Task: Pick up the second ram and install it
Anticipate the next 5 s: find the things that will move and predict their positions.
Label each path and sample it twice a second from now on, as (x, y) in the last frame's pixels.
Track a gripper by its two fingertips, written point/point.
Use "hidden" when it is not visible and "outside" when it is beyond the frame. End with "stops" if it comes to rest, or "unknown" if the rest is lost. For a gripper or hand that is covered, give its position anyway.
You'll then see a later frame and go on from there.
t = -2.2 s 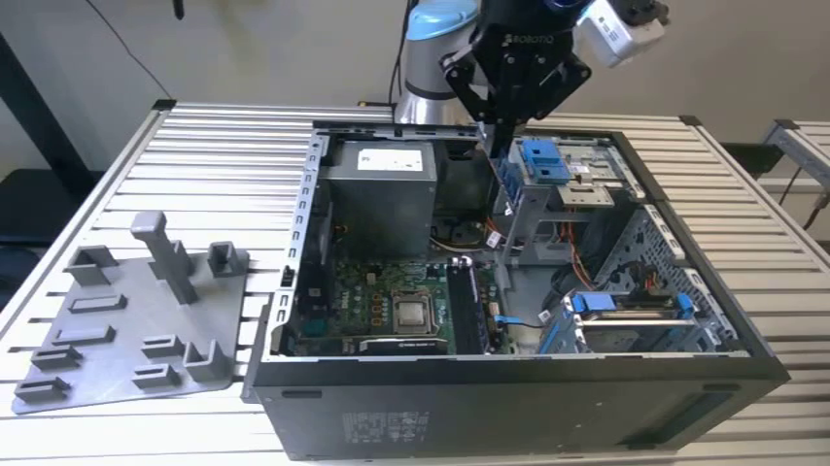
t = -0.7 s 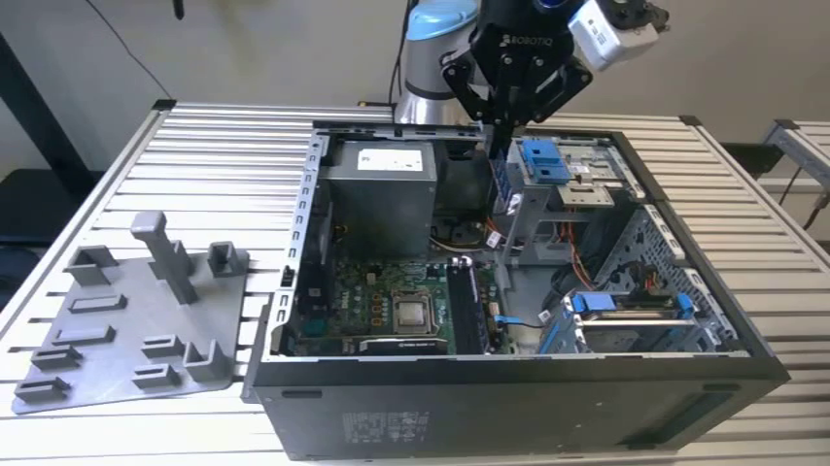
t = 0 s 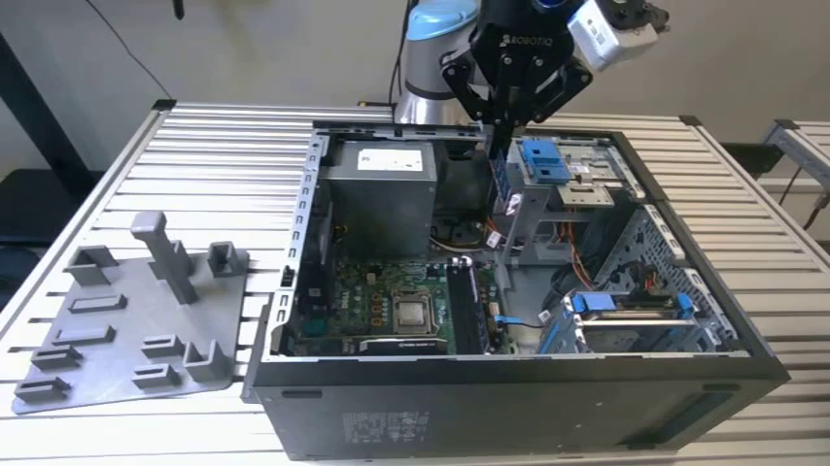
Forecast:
blue RAM stick: (495, 164) (495, 166) (495, 169) (495, 173) (494, 177) (493, 181) (493, 185) (492, 190) (491, 196) (490, 201) (490, 209)
gripper: (497, 154)/(493, 154) (497, 154)/(493, 154) (496, 157)/(492, 157) (496, 160)/(491, 160) (495, 164)/(491, 164) (494, 167)/(490, 167) (493, 171)/(489, 171) (492, 174)/(488, 174) (491, 177)/(487, 177) (491, 183)/(487, 183) (489, 191)/(485, 191)

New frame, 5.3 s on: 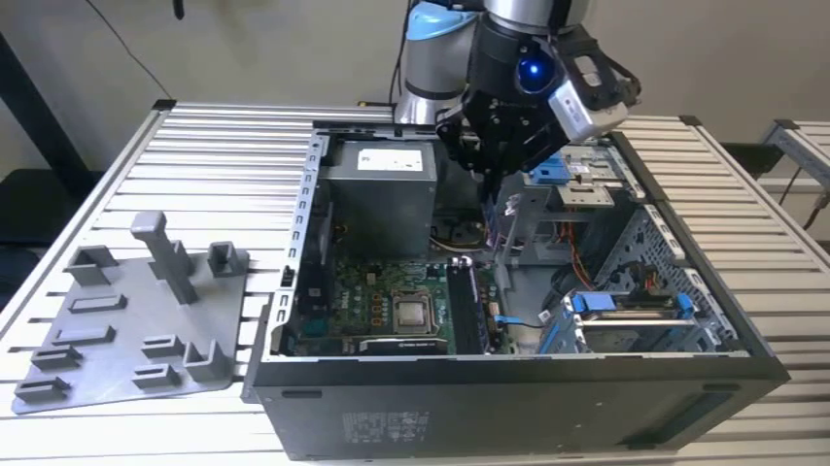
blue RAM stick: (489, 214) (488, 218) (488, 221) (488, 221) (487, 223) (486, 225) (486, 231) (485, 236) (484, 239) stops
gripper: (488, 196)/(485, 196) (487, 203)/(484, 203) (487, 206)/(483, 206) (487, 206)/(483, 206) (487, 207)/(483, 207) (486, 210)/(482, 210) (485, 215)/(481, 215) (484, 219)/(480, 219) (482, 224)/(479, 224) stops

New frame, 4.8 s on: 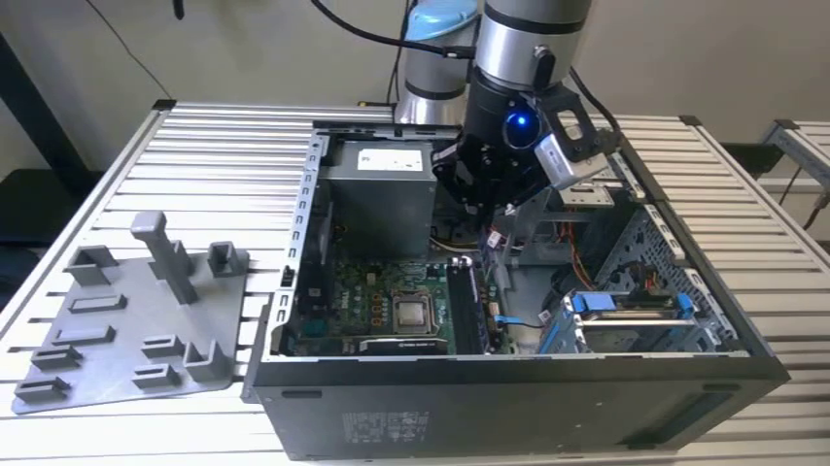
blue RAM stick: (482, 243) (482, 243) (482, 243) (482, 243) (482, 245) (481, 248) (478, 252) (477, 255) (476, 258) stops
gripper: (482, 227)/(478, 227) (482, 227)/(478, 227) (482, 227)/(478, 227) (482, 227)/(478, 227) (482, 227)/(478, 227) (481, 230)/(477, 230) (478, 234)/(475, 233) (476, 237)/(472, 237) (475, 239)/(471, 239) stops

